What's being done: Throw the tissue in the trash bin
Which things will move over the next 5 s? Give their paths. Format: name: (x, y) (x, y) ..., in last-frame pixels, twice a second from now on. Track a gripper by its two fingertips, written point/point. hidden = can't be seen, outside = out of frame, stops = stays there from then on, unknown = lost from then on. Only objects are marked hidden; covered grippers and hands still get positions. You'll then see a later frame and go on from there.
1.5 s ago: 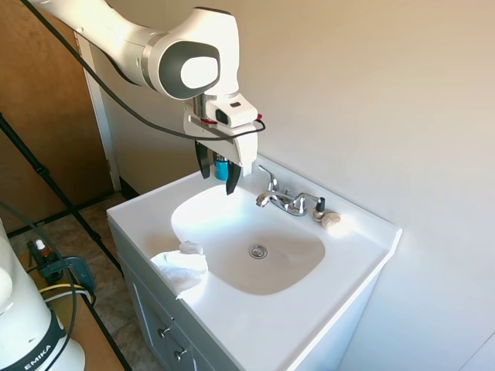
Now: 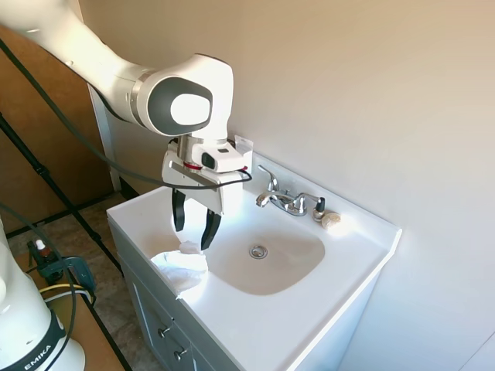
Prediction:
white tissue: (183, 268) (183, 268) (183, 268) (188, 267) (194, 267) (200, 263) (189, 199) (169, 159) (155, 159) (150, 164) (150, 171)
gripper: (205, 246)/(182, 229) (198, 259)/(175, 242) (196, 268)/(173, 251) (195, 271)/(176, 256) (191, 266)/(182, 259) (194, 253)/(194, 252) (186, 198)/(186, 198) (164, 154)/(164, 154) (148, 149)/(148, 149) (140, 161)/(140, 161) (146, 166)/(146, 166)

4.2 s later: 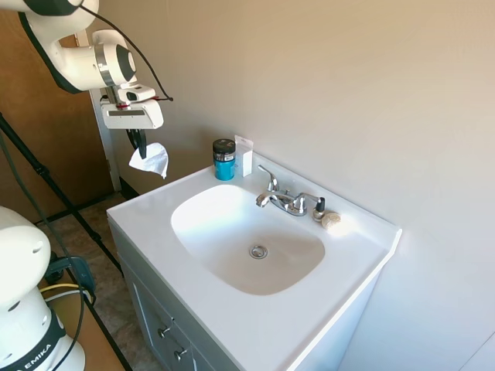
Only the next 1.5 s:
white tissue: (150, 160) (150, 167) (150, 171) hidden

